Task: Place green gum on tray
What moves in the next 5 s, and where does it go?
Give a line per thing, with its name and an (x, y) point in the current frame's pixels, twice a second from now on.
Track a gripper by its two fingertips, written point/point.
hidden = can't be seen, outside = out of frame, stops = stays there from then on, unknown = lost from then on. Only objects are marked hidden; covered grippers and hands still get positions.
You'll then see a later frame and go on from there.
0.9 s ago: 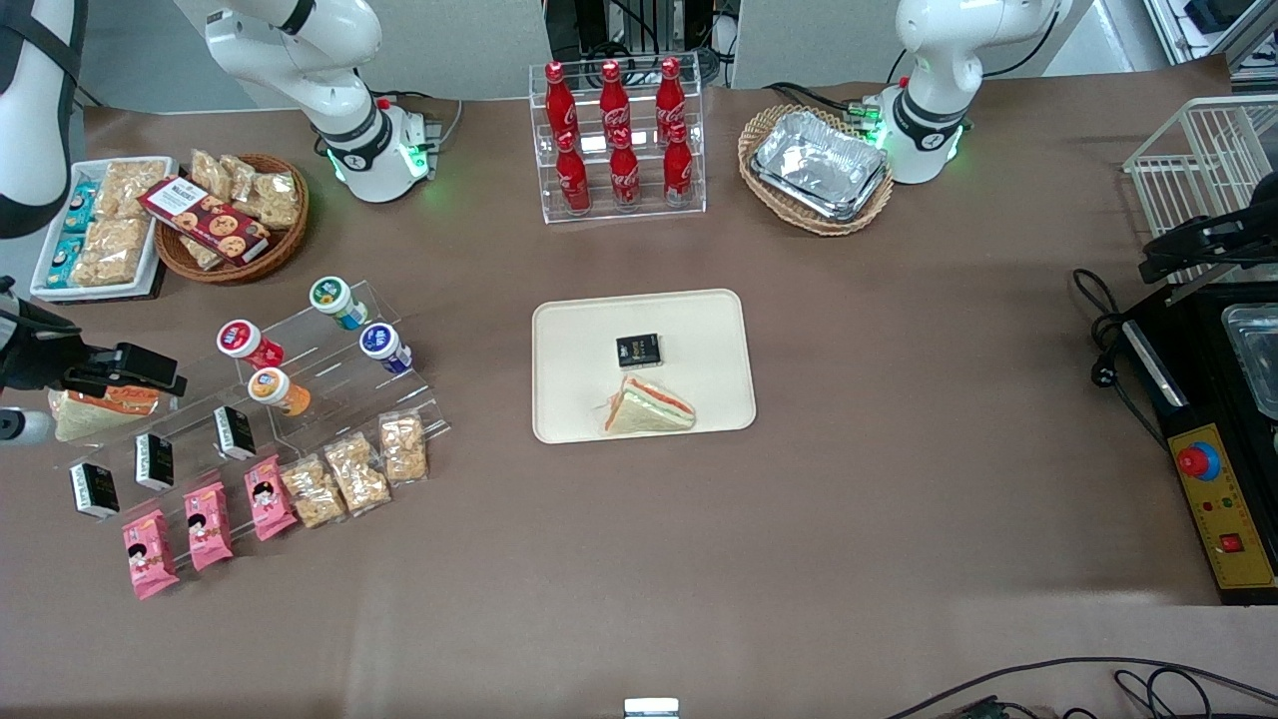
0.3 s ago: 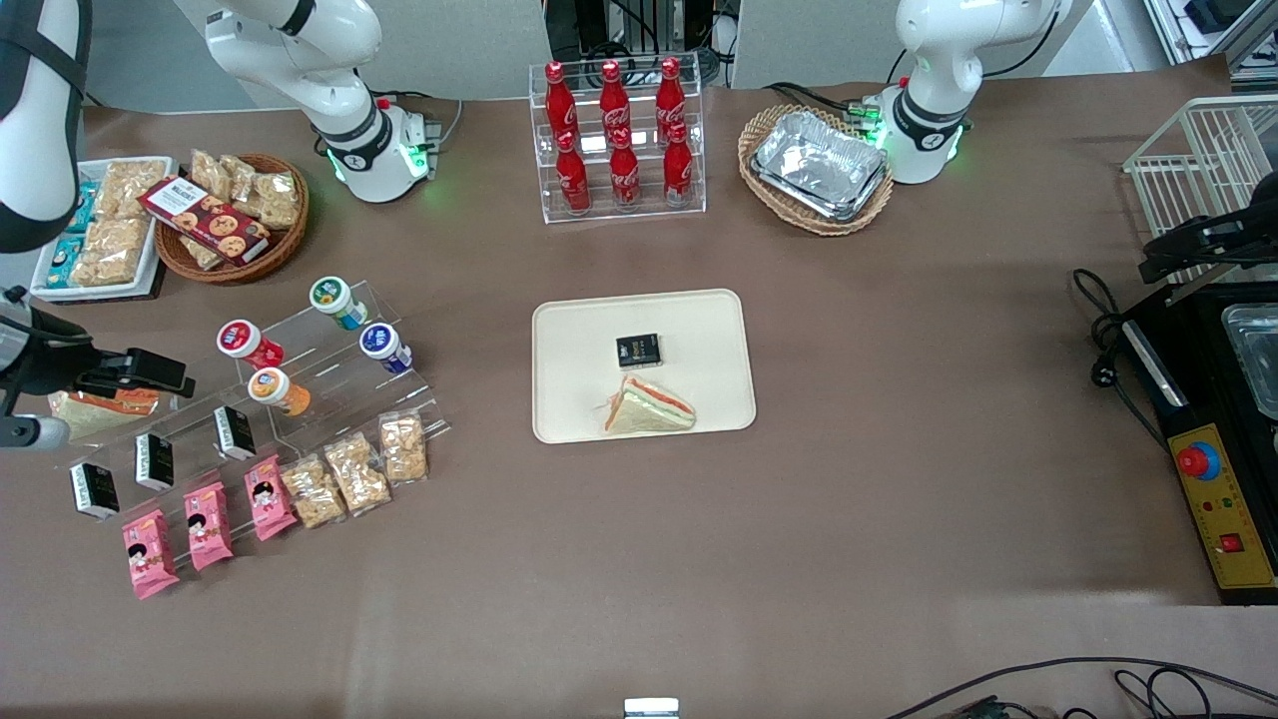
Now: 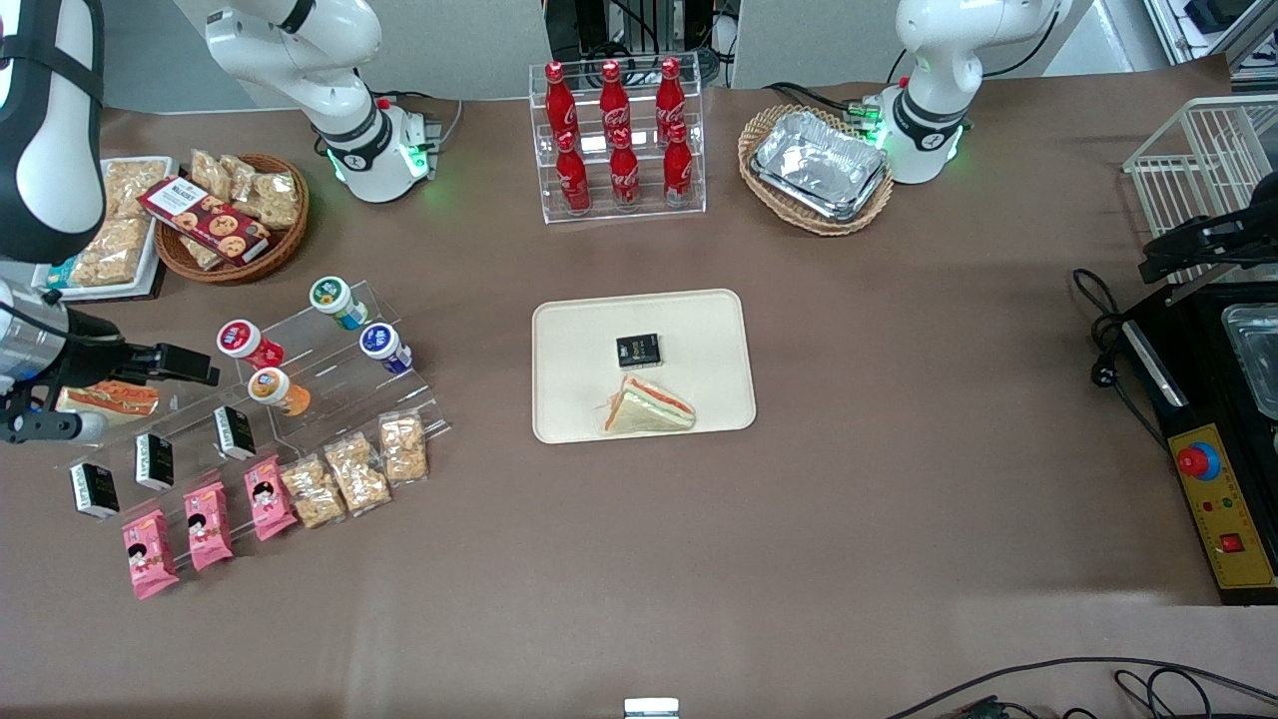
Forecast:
green-lidded gum bottle: (338, 302) (338, 302) (338, 302) (338, 302) (338, 302) (338, 302) (330, 302) (383, 314) (465, 333) (546, 353) (565, 364)
gripper: (153, 378)/(217, 378) (195, 325)/(257, 326) (288, 311)/(345, 309) (290, 302)/(347, 298) (303, 307)/(358, 303) (318, 307)/(355, 305) (315, 308)/(348, 306) (272, 293)/(310, 290) (384, 314)/(422, 315) (529, 350)/(562, 351) (550, 364)/(581, 363)

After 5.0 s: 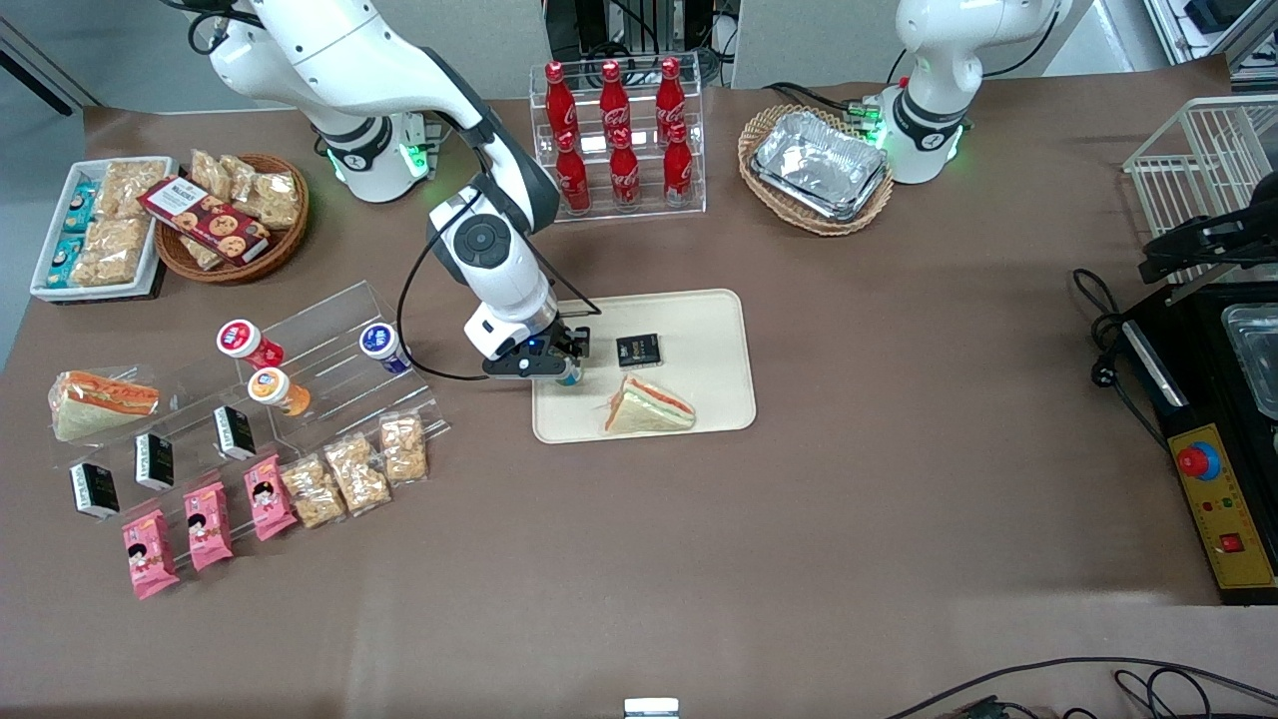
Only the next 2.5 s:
gripper: (550, 364)/(581, 363) (547, 363)/(583, 363) (534, 367)/(584, 367) (433, 388)/(488, 387) (292, 365)/(352, 368) (154, 348)/(217, 354)

